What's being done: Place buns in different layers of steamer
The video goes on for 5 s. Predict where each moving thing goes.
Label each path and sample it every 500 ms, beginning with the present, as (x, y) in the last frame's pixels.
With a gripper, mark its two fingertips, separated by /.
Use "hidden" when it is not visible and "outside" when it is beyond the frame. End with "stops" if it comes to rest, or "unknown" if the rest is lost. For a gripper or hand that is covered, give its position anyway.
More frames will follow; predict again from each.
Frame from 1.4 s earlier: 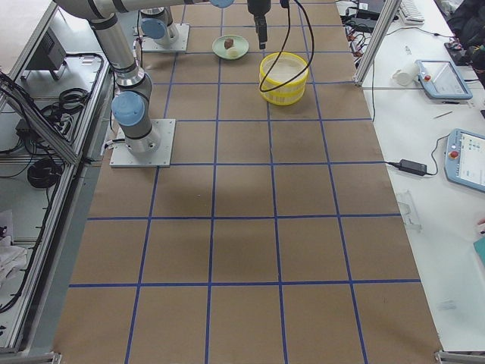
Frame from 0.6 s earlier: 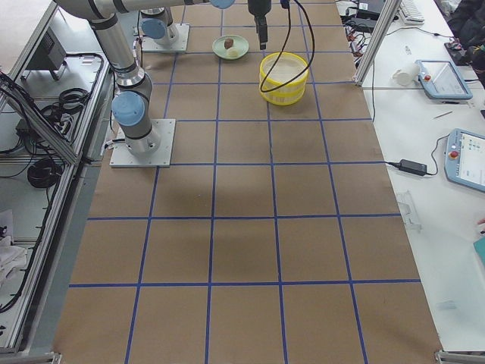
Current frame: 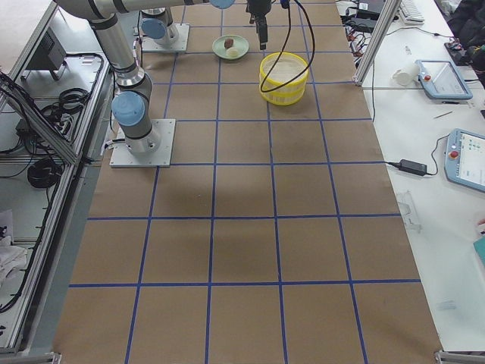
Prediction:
robot's left gripper: (246, 15)/(250, 26) (240, 27)/(245, 37) (236, 35)/(239, 43) (234, 39)/(238, 47) (235, 42)/(238, 51) (232, 45)/(236, 52) (231, 46)/(235, 54) (231, 47)/(234, 55) (231, 49)/(234, 55) stops

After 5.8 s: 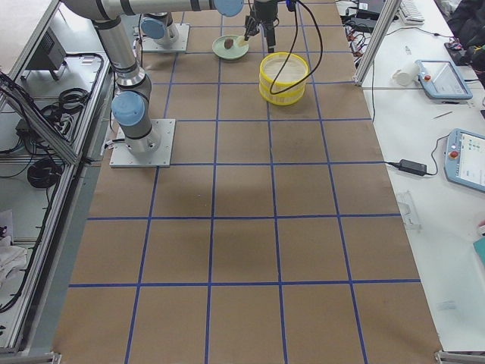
white bun: (241, 42) (247, 32) (253, 21) (256, 17) (256, 17) (257, 17) hidden hidden hidden hidden hidden
yellow steamer layer: (284, 73) (284, 73) (284, 73) (284, 73) (284, 73) (284, 73) (286, 72) (287, 71) (287, 85) (287, 93) (286, 99)
robot's left gripper: (244, 41)/(244, 42) (253, 22)/(254, 23) (258, 17)/(258, 18) (258, 18)/(258, 18) (258, 18)/(258, 19) (259, 18)/(259, 19) (263, 16)/(263, 17) (270, 13)/(270, 14) (279, 19)/(279, 19) (287, 43)/(287, 43) (287, 61)/(287, 61)
robot's right gripper: (267, 38)/(271, 53) (289, 48)/(294, 62) (292, 65)/(296, 79) (291, 75)/(293, 89) (287, 81)/(289, 94) (287, 86)/(288, 92) (289, 88)/(289, 89) (291, 83)/(291, 84) (291, 99)/(292, 101) (289, 114)/(289, 115) (289, 116)/(290, 118)

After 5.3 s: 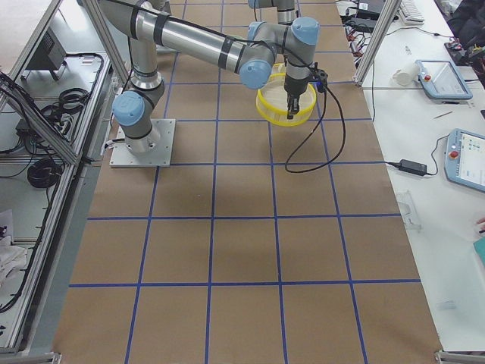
yellow steamer layer: (286, 102) (287, 100) (287, 98) (289, 90) (293, 70) (292, 66) (290, 66) (289, 69) (288, 72) stops
robot's left gripper: (286, 66)/(286, 66) (285, 66)/(287, 68) (280, 53)/(286, 57) (271, 33)/(278, 42) (259, 21)/(266, 31) (243, 28)/(252, 39) (232, 33)/(242, 45) (228, 33)/(237, 46) (227, 34)/(236, 47) (226, 36)/(234, 48) (224, 38)/(231, 49)
robot's right gripper: (290, 117)/(290, 118) (290, 117)/(290, 118) (290, 116)/(290, 117) (293, 103)/(293, 105) (294, 84)/(294, 85) (290, 77)/(290, 79) (287, 80)/(287, 81) (285, 83)/(285, 84) (285, 87)/(285, 88) stops

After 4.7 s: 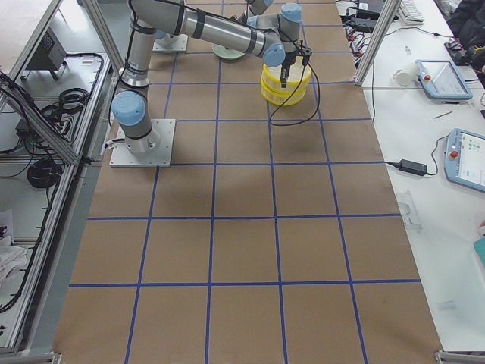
brown bun: hidden hidden hidden hidden hidden hidden hidden (286, 55) (282, 58) (277, 61) (271, 65)
robot's left gripper: (225, 36)/(233, 48) (224, 38)/(231, 49) (227, 42)/(230, 46) (242, 37)/(243, 38) (262, 25)/(263, 26) (280, 22)/(281, 23) (284, 33)/(285, 34) (285, 51)/(286, 51) (283, 56)/(287, 57) (279, 46)/(288, 50) (274, 21)/(280, 30)
robot's right gripper: (284, 86)/(283, 88) (282, 87)/(282, 88) (284, 84)/(283, 88) (288, 67)/(288, 79) (287, 62)/(289, 75) (280, 40)/(281, 55) (271, 40)/(272, 56) stops

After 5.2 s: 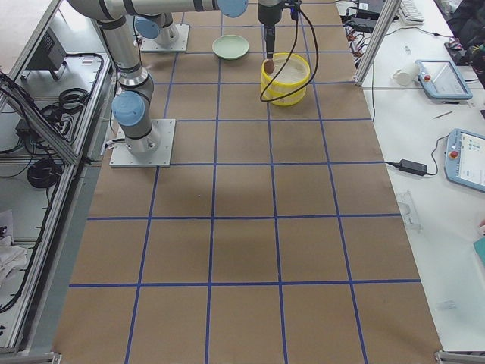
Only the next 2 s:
robot's left gripper: (270, 12)/(277, 21) outside/(264, 8) outside/(258, 7) stops

